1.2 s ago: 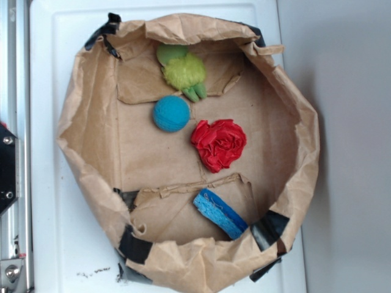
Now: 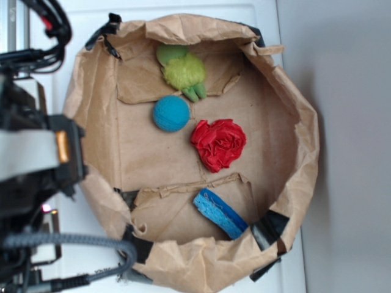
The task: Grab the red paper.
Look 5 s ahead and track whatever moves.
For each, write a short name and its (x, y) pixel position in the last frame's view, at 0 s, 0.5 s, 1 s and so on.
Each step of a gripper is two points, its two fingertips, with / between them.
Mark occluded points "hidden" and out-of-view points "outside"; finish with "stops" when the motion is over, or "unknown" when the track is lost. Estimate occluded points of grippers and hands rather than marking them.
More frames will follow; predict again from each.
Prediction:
crumpled red paper: (219, 145) hidden hidden hidden hidden hidden (195, 150) (192, 146) (192, 146) hidden hidden
blue sponge: (221, 214) hidden hidden hidden (211, 219) (187, 230) (173, 236) stops
black robot gripper: (29, 101)/(40, 235) (150, 116)/(147, 239) (220, 125)/(208, 237) (217, 123)/(206, 222) (228, 124)/(218, 206) (235, 145)/(215, 219) (233, 143)/(209, 214) (218, 105)/(198, 184) (201, 90)/(185, 169) (199, 109)/(186, 184) (202, 121)/(191, 191)

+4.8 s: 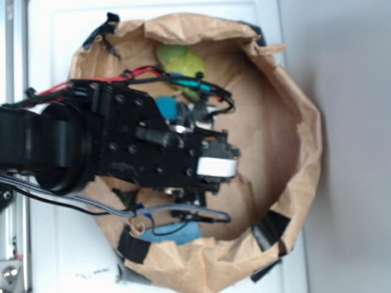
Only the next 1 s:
black robot gripper: (199, 121)/(186, 192) (207, 122)/(199, 190) (217, 101)/(206, 180)

